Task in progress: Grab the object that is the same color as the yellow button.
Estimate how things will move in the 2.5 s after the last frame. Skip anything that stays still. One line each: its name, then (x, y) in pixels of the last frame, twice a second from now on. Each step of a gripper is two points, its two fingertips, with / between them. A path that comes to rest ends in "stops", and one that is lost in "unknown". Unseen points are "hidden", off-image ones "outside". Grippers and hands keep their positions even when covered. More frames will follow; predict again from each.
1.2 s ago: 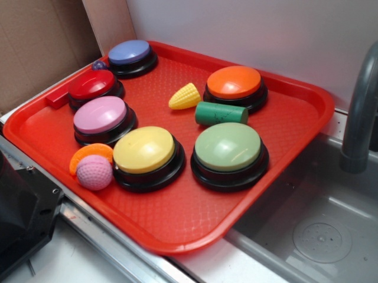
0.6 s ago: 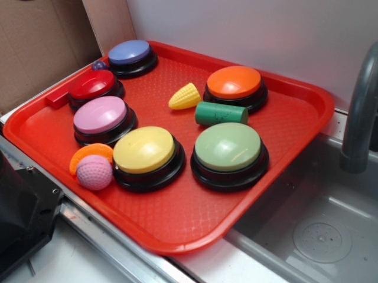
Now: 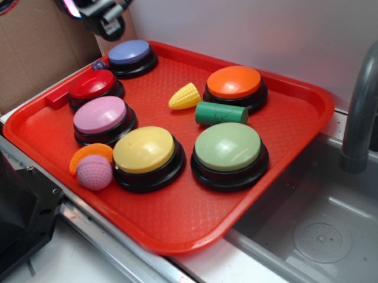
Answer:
yellow toy corn: (185, 97) (185, 97) (185, 97) (181, 95) (174, 91) (168, 88)
green cylinder block: (221, 114) (221, 114) (222, 115) (225, 115) (229, 116) (232, 116)
robot's right gripper: (89, 21)/(116, 35) (142, 48)/(167, 63) (166, 80)/(189, 97) (181, 97)/(202, 114) (187, 96)/(203, 110) (168, 73)/(186, 85)

